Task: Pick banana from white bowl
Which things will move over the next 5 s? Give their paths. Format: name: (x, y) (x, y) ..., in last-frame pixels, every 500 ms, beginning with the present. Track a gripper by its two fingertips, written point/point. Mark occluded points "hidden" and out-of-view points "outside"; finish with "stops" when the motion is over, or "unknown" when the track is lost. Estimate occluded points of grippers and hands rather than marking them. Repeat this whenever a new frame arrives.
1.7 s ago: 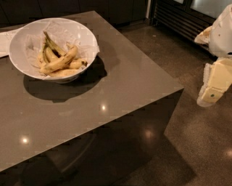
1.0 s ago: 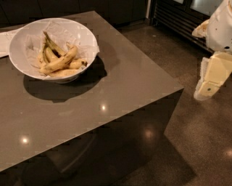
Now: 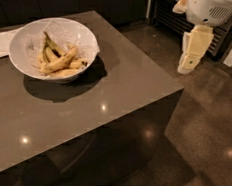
robot gripper: (174, 11)/(183, 72) (152, 7)/(165, 63) (138, 5)/(154, 58) (127, 2)/(145, 53) (116, 0)/(137, 49) (103, 0)/(129, 45) (91, 0)/(122, 42) (78, 1)/(115, 40) (73, 2)/(112, 41) (68, 3)/(109, 40) (57, 8)/(99, 39)

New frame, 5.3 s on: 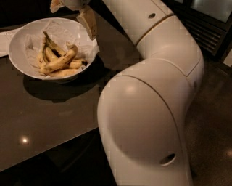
robot gripper: (53, 11)/(92, 39) (52, 16)/(86, 40) (53, 20)/(82, 42) (56, 27)/(81, 45) (59, 35)/(80, 49) (61, 39)/(81, 52) (62, 43)/(83, 55) (62, 44)/(83, 57) (63, 46)/(83, 58) (63, 47)/(83, 59) (63, 48)/(84, 60)

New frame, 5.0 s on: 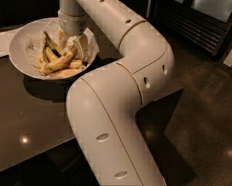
yellow spotted banana: (61, 61) (61, 61) (61, 61) (61, 60) (62, 58) (62, 56) (62, 53) (63, 48) (66, 43) (68, 38) (71, 33)
robot gripper: (63, 48)/(84, 60) (65, 49)/(84, 59) (67, 50)/(81, 58) (69, 51)/(80, 57) (71, 50)/(80, 55) (71, 48)/(79, 53) (69, 45)/(77, 50) (69, 39)/(76, 46) (69, 34)/(77, 42) (70, 29)/(79, 38) (71, 24)/(80, 34)

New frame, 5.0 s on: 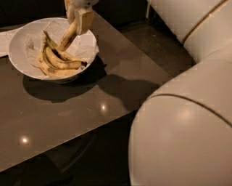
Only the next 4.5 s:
yellow spotted banana: (71, 33) (72, 27) (73, 22) (75, 18) (78, 15) (82, 13) (84, 11) (88, 13) (91, 14) (96, 22)
robot gripper: (71, 24)/(80, 34) (72, 19)/(81, 30) (74, 14)/(82, 25) (76, 10)/(84, 21) (79, 7)/(88, 20) (83, 5)/(91, 19) (86, 4)/(93, 19) (89, 6)/(97, 21) (92, 7)/(100, 24) (96, 15)/(103, 32)

